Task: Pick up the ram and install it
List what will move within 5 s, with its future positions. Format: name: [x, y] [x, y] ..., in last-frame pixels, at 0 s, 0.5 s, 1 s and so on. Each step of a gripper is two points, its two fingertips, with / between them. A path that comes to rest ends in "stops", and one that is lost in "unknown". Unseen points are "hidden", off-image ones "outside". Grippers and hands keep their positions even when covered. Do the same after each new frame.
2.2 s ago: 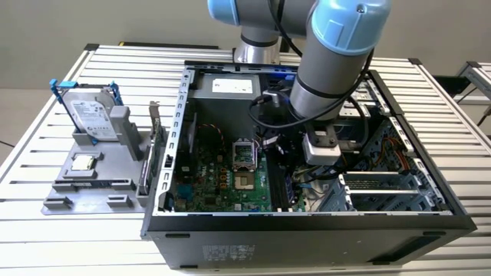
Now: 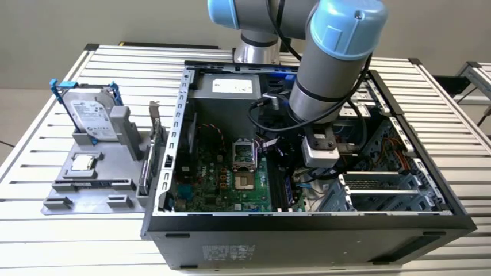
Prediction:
gripper: [286, 175]/[286, 175] [286, 175]/[286, 175] [286, 175]/[286, 175] [286, 175]/[286, 175] [286, 175]/[286, 175] [286, 175]/[286, 175] [266, 171]/[308, 172] [266, 171]/[308, 172] [267, 170]/[309, 171] [268, 165]/[311, 167] [269, 161]/[313, 163]

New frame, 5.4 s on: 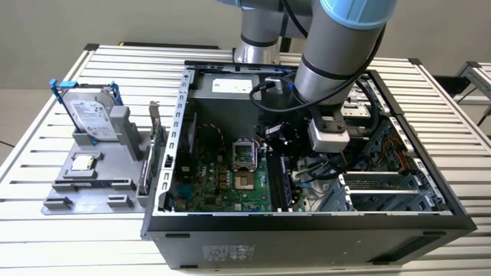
gripper: [269, 160]/[313, 162] [290, 165]/[290, 165] stops

